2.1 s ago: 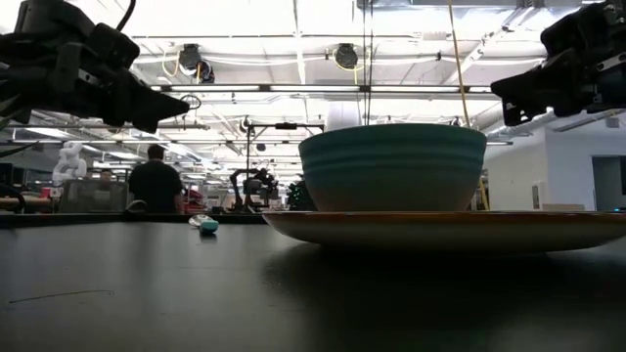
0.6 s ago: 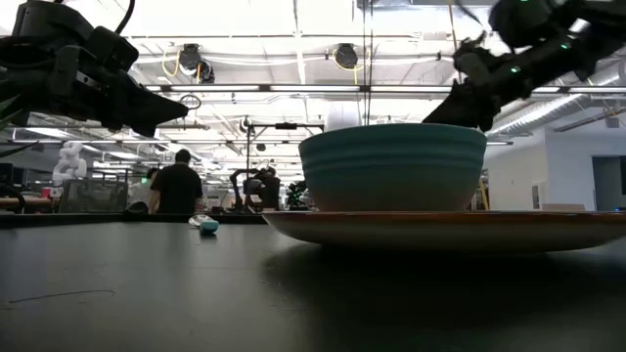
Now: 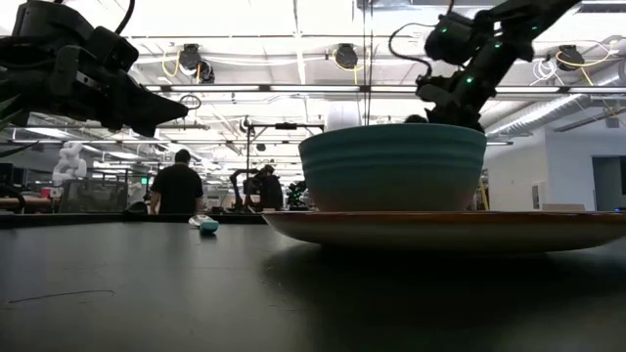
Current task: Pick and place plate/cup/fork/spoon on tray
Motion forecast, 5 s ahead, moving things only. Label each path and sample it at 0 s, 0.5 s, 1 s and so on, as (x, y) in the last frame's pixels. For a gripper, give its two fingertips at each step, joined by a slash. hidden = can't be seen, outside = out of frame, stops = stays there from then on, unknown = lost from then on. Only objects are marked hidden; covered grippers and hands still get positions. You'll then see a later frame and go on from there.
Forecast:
right gripper: (430, 158)/(432, 156) (406, 154)/(409, 152) (419, 188)/(428, 186) (415, 204)/(430, 202) (413, 217)/(428, 215) (411, 228)/(425, 225) (413, 229)/(424, 226) (416, 229)/(420, 227) (417, 219)/(420, 217) (409, 179)/(412, 177) (409, 182)/(412, 180)

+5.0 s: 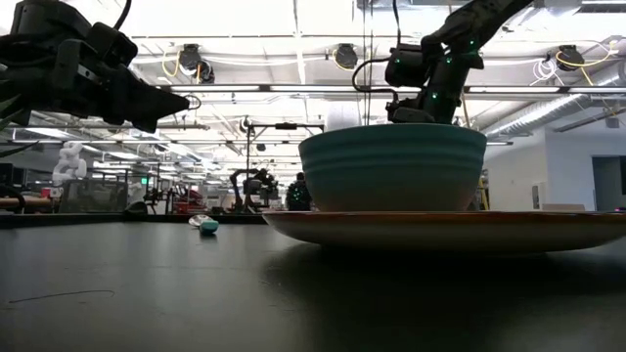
fork with teal handle: hidden hidden (413, 139) (420, 133) (435, 131) (452, 128) (463, 124) (472, 112) (475, 82) (483, 66) (497, 97)
right gripper: (409, 182)/(412, 180) (406, 158)/(409, 156) (402, 134)/(405, 132) (405, 126)/(407, 123) (417, 121)/(419, 118) (431, 118)/(433, 114) (441, 111)/(443, 107) (450, 97)/(452, 93) (452, 66)/(453, 62) (454, 55)/(454, 50) (461, 94)/(458, 89)

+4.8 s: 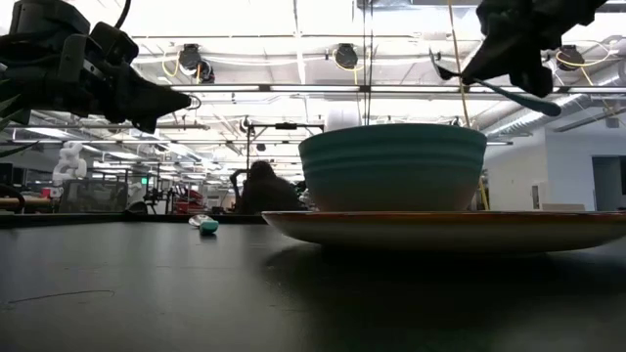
fork with teal handle: (495, 87) (499, 112) (505, 151) (515, 176) (514, 181) (511, 199) (509, 211) hidden hidden hidden hidden
teal ribbed bowl: (393, 170) (393, 170) (393, 170) (393, 170) (393, 170) (393, 170) (393, 170) (398, 170) (406, 171) stops
white plate with orange rim: (449, 231) (449, 231) (449, 231) (449, 231) (449, 231) (449, 231) (449, 231) (455, 231) (463, 231) stops
right gripper: (463, 82)/(461, 77) (458, 112)/(454, 107) (462, 149)/(460, 145) (471, 172)/(469, 168) (471, 177)/(468, 173) (468, 197)/(466, 193) (467, 208)/(464, 204) (470, 212)/(467, 209) (474, 218)/(471, 214) (477, 220)/(473, 216) (479, 221)/(471, 216)

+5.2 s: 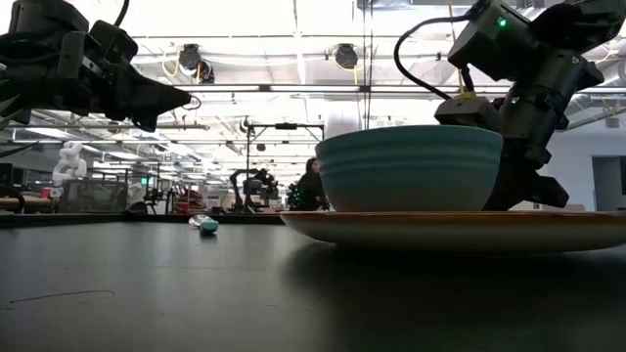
left gripper: (191, 99)/(190, 96) (191, 99)/(190, 96) (191, 99)/(190, 96) (191, 100)/(190, 97) (191, 101)/(190, 99) (191, 102)/(190, 99) (191, 103)/(190, 100) (191, 106)/(190, 103) (191, 111)/(190, 108) stops
right gripper: (479, 221)/(471, 216) (481, 221)/(469, 216) (483, 221)/(468, 215) (489, 215)/(472, 210) (472, 168)/(459, 164) (460, 139)/(454, 135) (461, 110)/(461, 105) (468, 79)/(470, 75) (477, 48)/(479, 44) (480, 36)/(481, 32) (493, 37)/(494, 32)

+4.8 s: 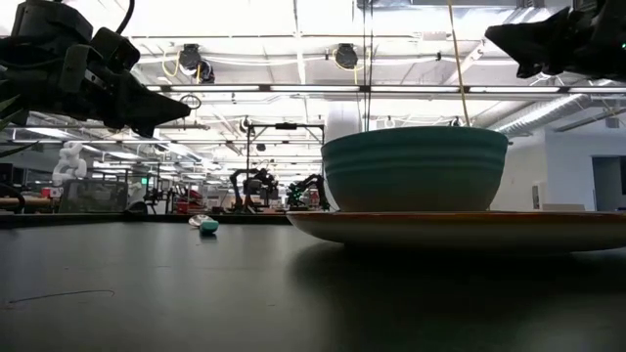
left gripper: (191, 111)/(190, 109) (191, 115)/(190, 112) (205, 90)/(205, 87) (224, 110)/(226, 107) (248, 127)/(251, 125) (235, 136)/(239, 135) (246, 166)/(249, 164) (251, 164)/(254, 162) (255, 161)/(258, 159) (229, 175)/(244, 174) (203, 189)/(230, 189)
right gripper: (485, 34)/(486, 30) (505, 40)/(507, 35) (504, 45)/(506, 40) (504, 47)/(506, 42) (504, 51)/(505, 47) (503, 57)/(505, 52) (503, 56)/(505, 51) (503, 56)/(505, 51) (503, 56)/(505, 51) (501, 58)/(503, 53) (499, 59)/(501, 55)

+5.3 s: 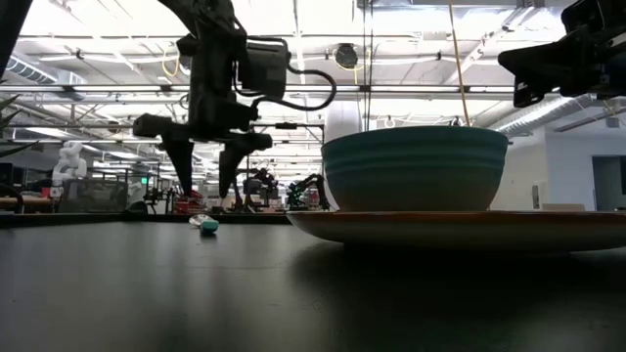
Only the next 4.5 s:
spoon with teal handle: (204, 224) (204, 224) (204, 224) (204, 224) (204, 224) (204, 224) (205, 224) (233, 207) (270, 170) (298, 130)
left gripper: (188, 198)/(222, 198) (187, 209)/(224, 208) (191, 221)/(228, 215) (196, 224)/(226, 217) (191, 228)/(221, 224) (188, 231)/(213, 227) (193, 232)/(207, 228) (223, 216)/(230, 213) (262, 179)/(267, 177) (294, 139)/(300, 136)

